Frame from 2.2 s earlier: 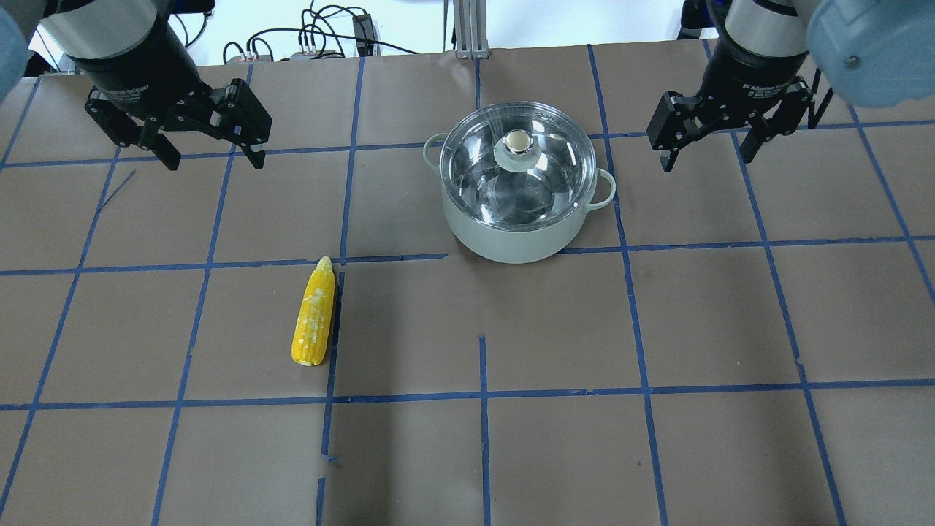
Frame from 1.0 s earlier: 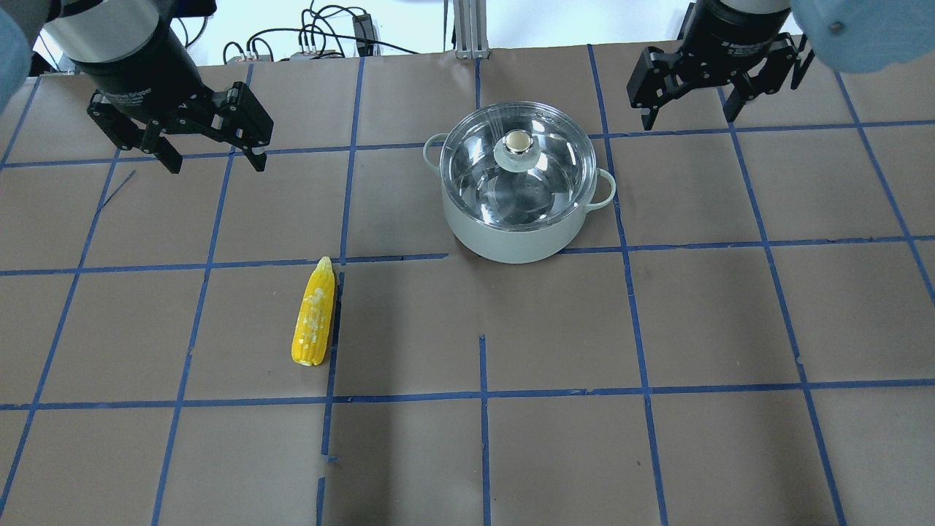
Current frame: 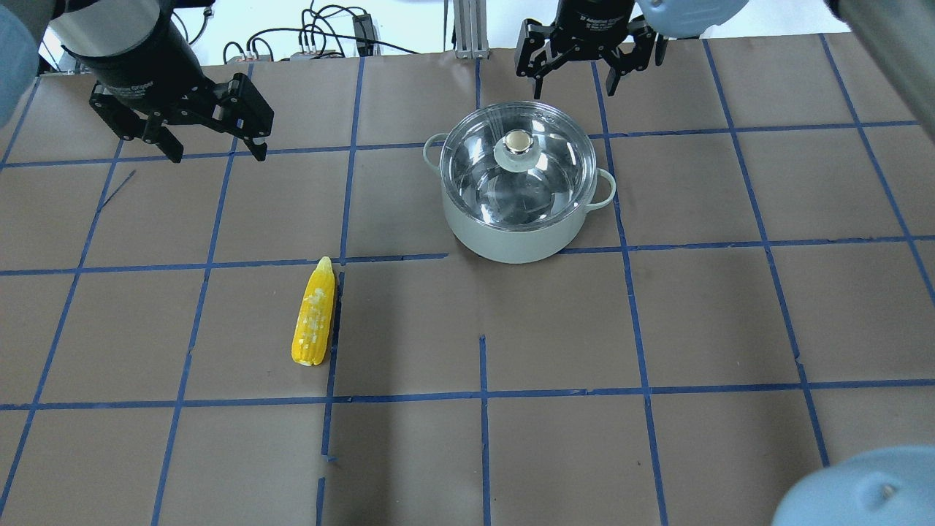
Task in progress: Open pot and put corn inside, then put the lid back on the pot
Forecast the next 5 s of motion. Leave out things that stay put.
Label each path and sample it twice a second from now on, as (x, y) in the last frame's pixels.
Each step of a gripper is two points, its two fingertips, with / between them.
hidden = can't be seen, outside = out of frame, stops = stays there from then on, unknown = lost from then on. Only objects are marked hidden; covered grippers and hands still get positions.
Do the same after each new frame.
glass pot lid: (519, 165) (519, 165) (519, 165) (519, 165) (519, 165) (520, 166) (521, 166) (526, 161) (533, 153) (567, 126) (626, 97)
robot's left gripper: (182, 156)/(260, 154) (182, 156)/(259, 154) (182, 155)/(259, 153) (182, 155)/(259, 153) (183, 156)/(260, 154) (183, 156)/(260, 154) (183, 155)/(260, 154) (183, 157)/(260, 155) (213, 186)/(281, 185) (241, 247)/(301, 247) (266, 294)/(321, 295)
robot's right gripper: (539, 95)/(606, 93) (518, 111)/(580, 109) (492, 129)/(551, 125) (490, 139)/(548, 135) (492, 146)/(545, 142) (501, 147)/(537, 144) (506, 147)/(536, 145) (508, 143)/(539, 141) (512, 135)/(544, 133) (548, 101)/(584, 100) (607, 64)/(648, 65)

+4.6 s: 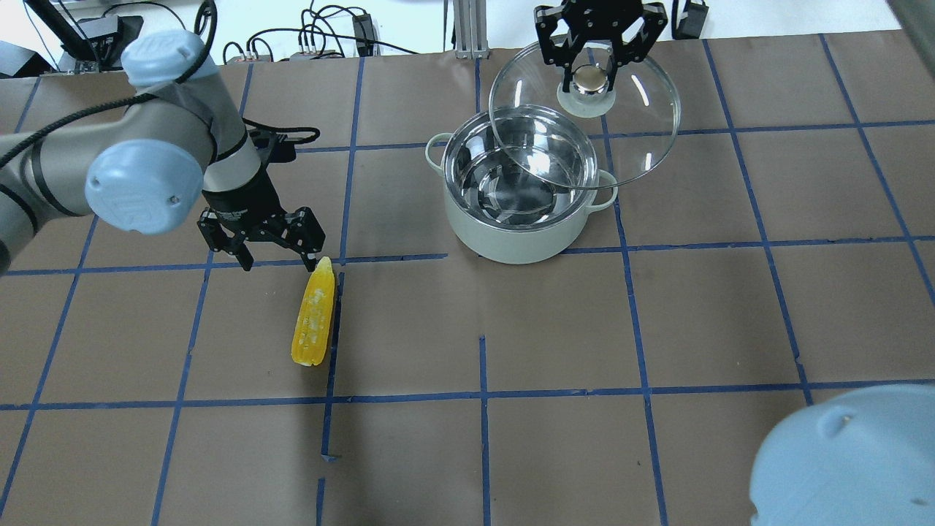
glass pot lid: (584, 114) (643, 90) (683, 121) (710, 154) (707, 175) (707, 183) (713, 181) (724, 181) (735, 181) (732, 178) (716, 172)
yellow corn cob: (313, 313) (313, 313) (313, 313) (312, 309) (313, 287) (341, 209) (408, 159) (449, 166) (489, 172) (508, 177) (507, 181)
robot's left gripper: (249, 264)/(307, 264) (271, 301)/(325, 302) (283, 316)/(334, 317) (292, 318)/(333, 319) (305, 296)/(321, 297) (326, 211)/(343, 211) (413, 151)/(430, 150) (474, 153)/(491, 151) (495, 169)/(509, 167) (485, 175)/(522, 171) (457, 147)/(513, 140)
robot's right gripper: (568, 88)/(605, 88) (628, 61)/(669, 62) (692, 80)/(735, 82) (694, 128)/(737, 130) (691, 148)/(734, 150) (691, 156)/(734, 159) (695, 155)/(738, 157) (717, 153)/(760, 156) (726, 153)/(769, 156) stops

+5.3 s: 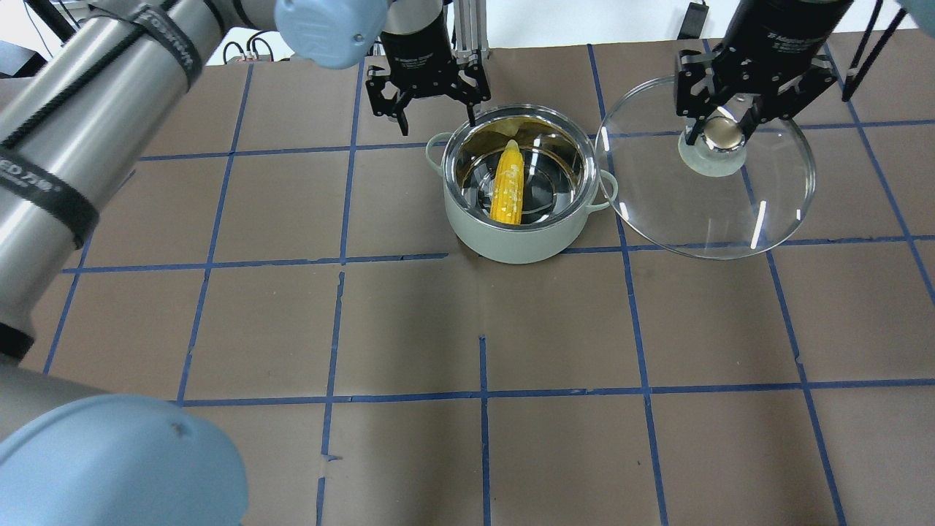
glass pot lid: (706, 168) (602, 162) (536, 166) (529, 172) (523, 177) stops
robot's left gripper: (405, 130)/(466, 122) (276, 146)/(345, 146) (199, 164)/(277, 168) (202, 154)/(279, 156) (194, 150)/(271, 154) (184, 156)/(262, 161) stops
robot's right gripper: (690, 139)/(733, 142) (570, 138)/(608, 138) (519, 143)/(552, 141) (508, 154)/(540, 152) (507, 159)/(538, 157) (504, 153)/(535, 151) stops

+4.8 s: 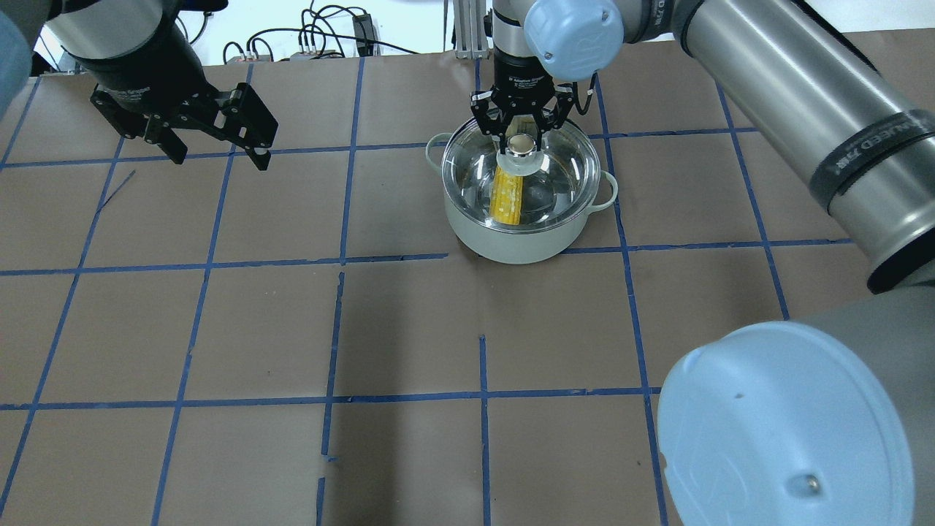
robot's right gripper: (505, 150)/(536, 148) (505, 150)/(535, 147) (505, 148)/(535, 146) (504, 146)/(534, 144) (504, 145)/(534, 143) (503, 144)/(534, 142) (496, 135)/(540, 132) (510, 110)/(563, 105) (575, 78)/(642, 69) (650, 95)/(727, 85) (671, 135)/(750, 128)

